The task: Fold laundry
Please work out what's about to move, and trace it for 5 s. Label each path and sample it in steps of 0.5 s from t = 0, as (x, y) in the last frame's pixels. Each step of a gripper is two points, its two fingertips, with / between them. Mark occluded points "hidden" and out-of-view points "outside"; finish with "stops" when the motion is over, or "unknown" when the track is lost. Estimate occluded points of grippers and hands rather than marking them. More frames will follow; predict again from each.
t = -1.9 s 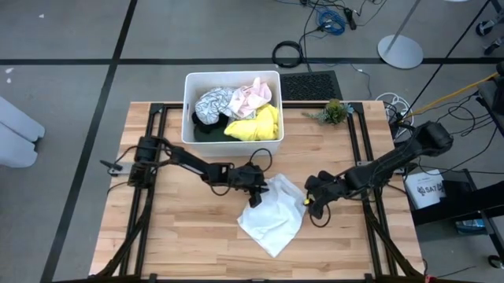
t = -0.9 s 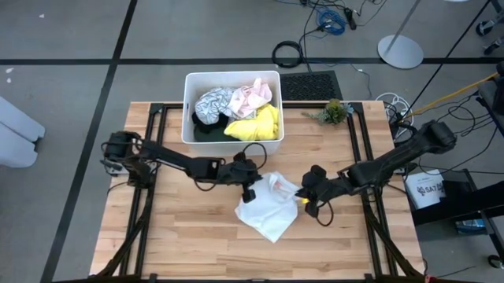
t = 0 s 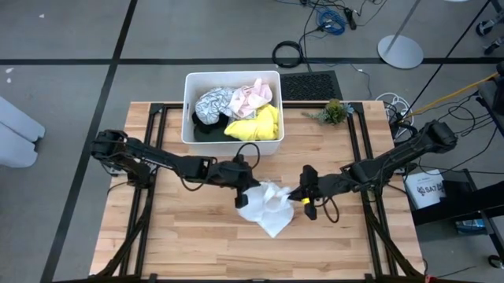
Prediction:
white garment: (268, 208) (262, 206) (261, 204) (254, 210) (251, 205) (251, 202) (276, 167) (278, 210) (277, 206) stops
robot's left gripper: (259, 185)/(259, 185) (265, 187)/(265, 187) (266, 190)/(266, 191) (267, 191)/(267, 191) (268, 184)/(268, 192) (254, 176)/(255, 186) (241, 168)/(243, 176) stops
robot's right gripper: (287, 196)/(287, 196) (274, 193)/(274, 193) (270, 188)/(270, 183) (263, 198)/(263, 185) (258, 193)/(258, 187) (262, 190)/(262, 190) (286, 165)/(286, 165) (288, 211)/(288, 211) (282, 205)/(282, 200) (281, 208)/(282, 195) (284, 202)/(284, 202)

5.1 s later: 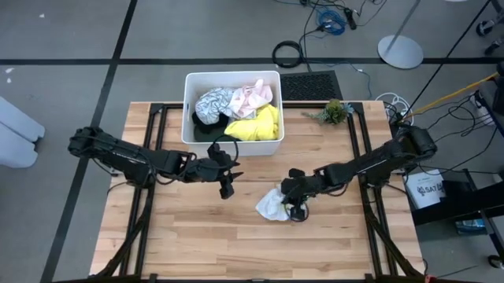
white garment: (280, 206) (262, 176) (242, 103) (223, 100) stops
robot's left gripper: (240, 164)/(243, 173) (230, 162)/(233, 171) (215, 156)/(218, 165) (215, 157)/(218, 166) (216, 159)/(219, 168) (216, 159)/(219, 168) (217, 159)/(219, 168) (218, 159)/(221, 168) (221, 153)/(224, 163) (194, 130)/(196, 137) (183, 136)/(185, 142)
robot's right gripper: (282, 201)/(282, 200) (270, 176)/(270, 175) (251, 105)/(251, 104) (224, 92)/(224, 92) (227, 103)/(228, 102) (224, 101)/(228, 94) (229, 95)/(234, 84) (257, 103)/(261, 91) (284, 112)/(285, 101) (325, 126)/(324, 113) (323, 144)/(322, 133)

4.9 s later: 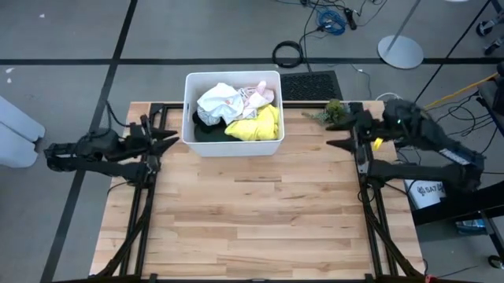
robot's left gripper: (181, 133)/(183, 139) (194, 149)/(195, 154) (197, 153)/(198, 158) (197, 153)/(198, 158) (199, 157)/(199, 162) (198, 157)/(199, 162) (199, 163)/(200, 168) (200, 164)/(200, 164) stops
robot's right gripper: (326, 141)/(325, 129) (310, 156)/(310, 146) (316, 168)/(314, 159) stops

